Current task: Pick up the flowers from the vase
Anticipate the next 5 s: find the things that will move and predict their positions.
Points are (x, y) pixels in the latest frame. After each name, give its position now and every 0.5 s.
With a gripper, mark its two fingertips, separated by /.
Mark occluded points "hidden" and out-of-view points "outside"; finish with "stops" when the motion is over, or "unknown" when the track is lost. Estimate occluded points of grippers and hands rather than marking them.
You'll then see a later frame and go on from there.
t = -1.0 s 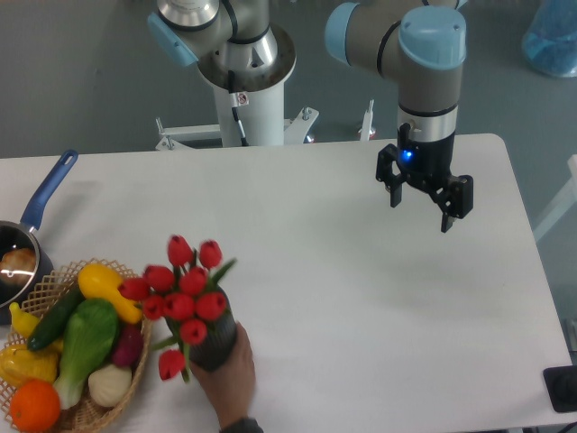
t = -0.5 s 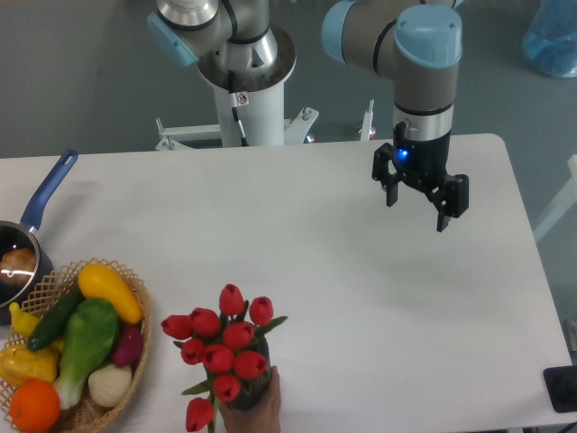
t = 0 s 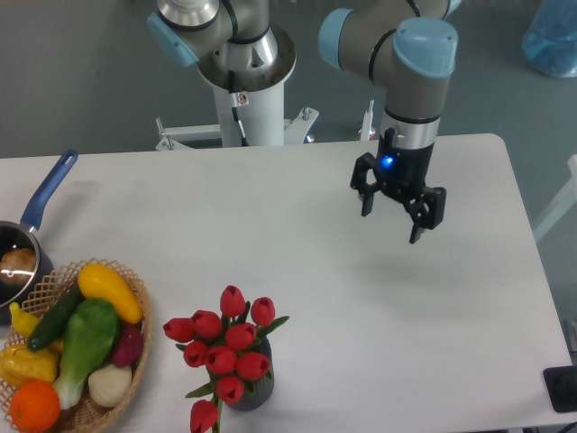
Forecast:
red tulip bouquet: (226, 352) (226, 352) (226, 352) (226, 352) (226, 352) (226, 352) (212, 348) (216, 353) (230, 345) (245, 323) (262, 300)
dark gray ribbed vase: (246, 371) (246, 371) (246, 371) (246, 371) (246, 371) (246, 371) (243, 369) (236, 360) (233, 354) stops
gripper: (413, 239)/(368, 214) (360, 260)/(315, 232) (316, 273)/(271, 239) (291, 314)/(245, 276) (281, 343)/(236, 303) (271, 356)/(227, 314) (236, 349)/(220, 332) (228, 339)/(228, 339) (242, 334)/(242, 334) (249, 314)/(249, 314) (260, 292)/(260, 292)

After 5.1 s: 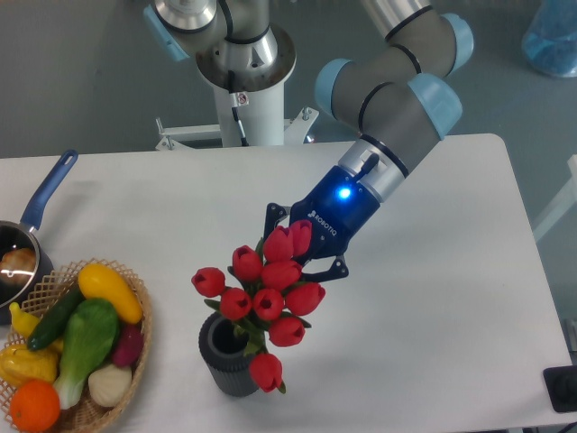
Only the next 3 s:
red tulip bouquet: (266, 295) (285, 272) (305, 251) (321, 240) (337, 235) (366, 233) (384, 251)
gripper: (261, 291)/(261, 291) (273, 278)/(273, 278) (289, 260)/(289, 260) (302, 250)/(302, 250) (312, 247)/(312, 247) (352, 244)/(352, 244) (384, 260)/(384, 260)

